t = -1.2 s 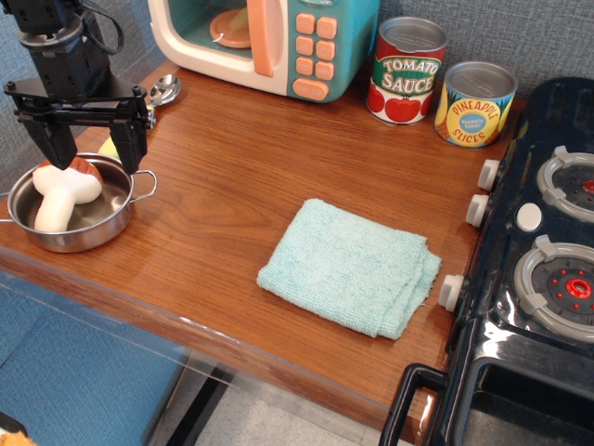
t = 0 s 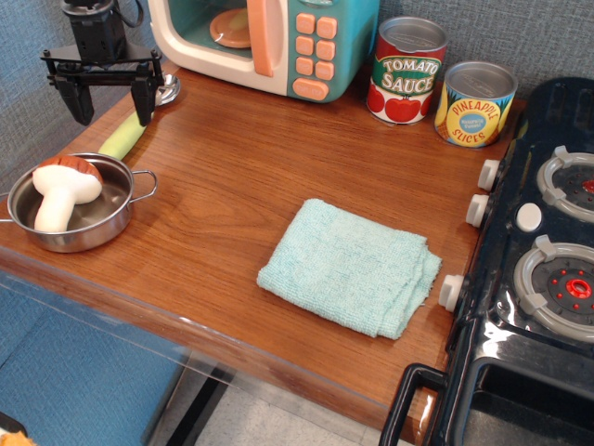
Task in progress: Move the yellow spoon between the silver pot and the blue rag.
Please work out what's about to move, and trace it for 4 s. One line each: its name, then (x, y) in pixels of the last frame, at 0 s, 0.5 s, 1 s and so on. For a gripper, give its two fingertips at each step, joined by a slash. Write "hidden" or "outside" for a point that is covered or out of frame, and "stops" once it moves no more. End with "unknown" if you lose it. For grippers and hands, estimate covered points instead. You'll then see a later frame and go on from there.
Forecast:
spoon with yellow handle: (135, 126) (141, 110) (146, 94) (151, 78) (180, 117) (214, 170) (209, 217) (210, 226) (210, 226)
black robot gripper: (84, 125)/(145, 125) (99, 115)/(151, 116) (113, 105)/(156, 106) (127, 95)/(162, 97) (156, 135)/(192, 139) (188, 188)/(227, 195) (183, 233)/(219, 244) (162, 233)/(212, 247) (142, 223)/(206, 240)

